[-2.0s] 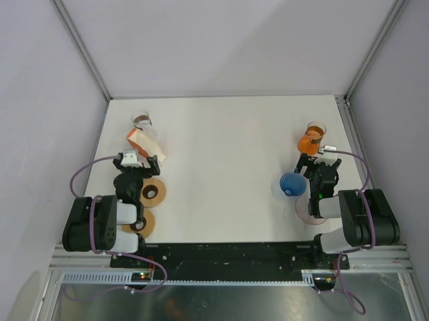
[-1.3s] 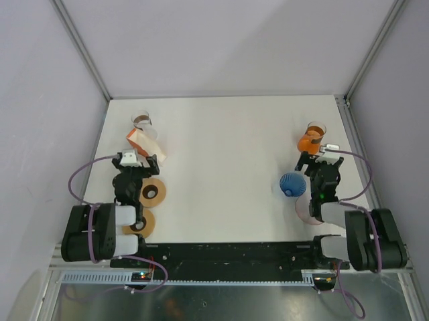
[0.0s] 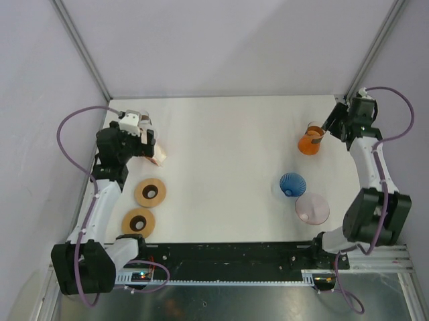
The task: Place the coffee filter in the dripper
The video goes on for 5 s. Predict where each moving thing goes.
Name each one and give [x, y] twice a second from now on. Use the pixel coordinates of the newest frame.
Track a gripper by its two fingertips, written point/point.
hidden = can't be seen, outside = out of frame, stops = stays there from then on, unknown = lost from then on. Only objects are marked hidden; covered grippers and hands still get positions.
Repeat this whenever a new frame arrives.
orange glass carafe: [311, 140] [311, 140] [302, 140] [280, 145] [250, 155] [220, 166] [216, 168] stops
wooden ring holder: [150, 193] [150, 193] [150, 193] [150, 193] [150, 193] [150, 193] [150, 193] [150, 193] [153, 192] [157, 192] [183, 175]
robot's left gripper: [131, 135]/[154, 140] [131, 140]/[153, 144] [132, 143]/[154, 146] [136, 146]/[157, 150] [135, 159]/[154, 167] [130, 176]/[146, 183] [133, 180]/[148, 188] [134, 182]/[149, 191] [142, 186]/[148, 190] [147, 183]/[153, 188] [172, 158]/[178, 165]
robot's right gripper: [324, 125]/[338, 133] [320, 122]/[332, 128] [321, 133]/[321, 133] [280, 131]/[280, 131] [231, 149]/[231, 149] [225, 153]/[225, 153] [221, 156]/[223, 155] [216, 157]/[224, 153] [217, 153]/[226, 148] [224, 150]/[234, 145] [233, 149]/[243, 144]

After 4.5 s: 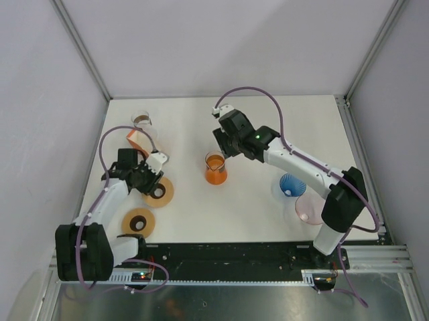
wooden ring holder: [158, 192] [185, 173] [208, 158] [212, 158] [216, 158] stops
robot's left gripper: [149, 183]/[155, 188] [176, 155]/[181, 162] [205, 146]/[209, 153] [209, 149]/[214, 156] [212, 149]/[216, 156] [212, 142]/[217, 149] [213, 147]/[217, 154] [211, 146]/[218, 157] [207, 138]/[216, 151] [186, 122]/[199, 135] [173, 140]/[186, 151]
robot's right gripper: [224, 150]/[234, 145] [234, 149]/[245, 144] [255, 151]/[267, 148] [259, 155]/[270, 153] [254, 155]/[265, 153] [236, 149]/[247, 148] [227, 155]/[238, 155] [225, 156]/[235, 156] [226, 154]/[237, 154] [255, 142]/[272, 142] [297, 170]/[313, 174]

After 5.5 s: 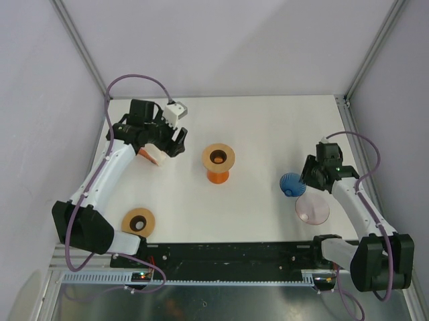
blue ribbed dripper: [293, 185] [280, 173] [260, 155] [240, 138] [214, 140] [213, 145] [214, 147] [215, 153] stops
robot's left gripper: [170, 138]/[184, 149] [169, 137]/[183, 149] [169, 137]/[183, 149] [175, 134]/[188, 145] [191, 131]/[203, 140] [196, 137]/[208, 144] [200, 140]/[206, 144] [201, 148]/[205, 151] stops
robot's right gripper: [300, 180]/[310, 184] [299, 183]/[302, 184] [289, 174]/[289, 174] [258, 135]/[258, 135] [224, 137]/[224, 137] [221, 141]/[221, 141] [223, 143]/[223, 143] [225, 149]/[225, 149] stops

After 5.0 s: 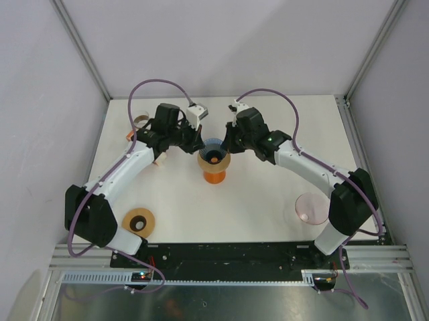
robot's left gripper: [205, 147]/[205, 147] [203, 149]/[206, 151] [199, 139]/[207, 145] [170, 122]/[183, 127] [148, 133]/[157, 132] [144, 135]/[151, 133] [143, 136]/[149, 136] [140, 132]/[147, 131] [139, 130]/[145, 129] [140, 135]/[146, 134] [141, 137]/[146, 136]
robot's right gripper: [223, 147]/[223, 147] [222, 149]/[224, 149] [219, 150]/[228, 148] [218, 137]/[231, 134] [237, 140]/[251, 138] [238, 143]/[252, 140] [239, 144]/[253, 141] [238, 144]/[252, 141] stops

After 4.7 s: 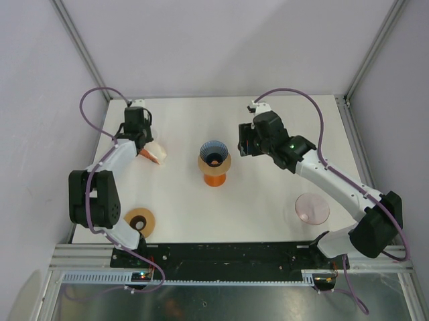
white paper coffee filter: [149, 146] [149, 145] [149, 145] [148, 143] [148, 144] [148, 148] [149, 147] [156, 141] [167, 135] [173, 136] [192, 140]
robot's left gripper: [140, 136]/[146, 135] [142, 138]/[146, 138] [142, 137]/[142, 137] [135, 130]/[135, 130] [135, 129]/[135, 129] [141, 140]/[141, 140] [143, 136]/[143, 136] [152, 126]/[152, 126] [166, 120]/[166, 120] [168, 124]/[168, 124] [159, 123]/[174, 127]
robot's right gripper: [239, 146]/[253, 144] [240, 149]/[254, 146] [240, 149]/[254, 146] [240, 149]/[254, 146] [239, 149]/[254, 146] [239, 149]/[253, 146] [240, 148]/[254, 145] [227, 138]/[244, 135] [171, 146]/[188, 139] [179, 137]/[179, 137] [194, 132]/[194, 132]

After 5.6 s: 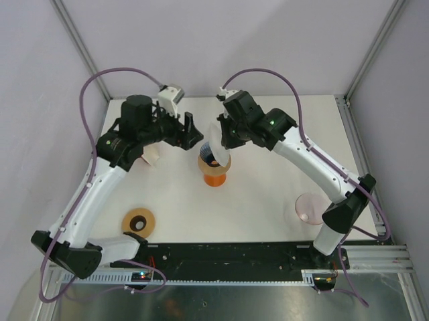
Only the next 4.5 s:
robot's left gripper: [186, 127]/[203, 136] [196, 135]/[212, 142] [196, 139]/[204, 142] [195, 144]/[202, 147] [195, 143]/[204, 148] [193, 134]/[207, 142] [166, 122]/[184, 127] [167, 125]/[184, 130] [166, 126]/[183, 131] [174, 138]/[186, 141]
robot's right gripper: [223, 143]/[223, 143] [219, 150]/[219, 150] [218, 150]/[218, 150] [221, 150]/[224, 149] [220, 143]/[232, 139] [218, 135]/[226, 131] [213, 145]/[213, 145] [213, 155]/[213, 155] [215, 160]/[215, 160] [215, 160]/[215, 160]

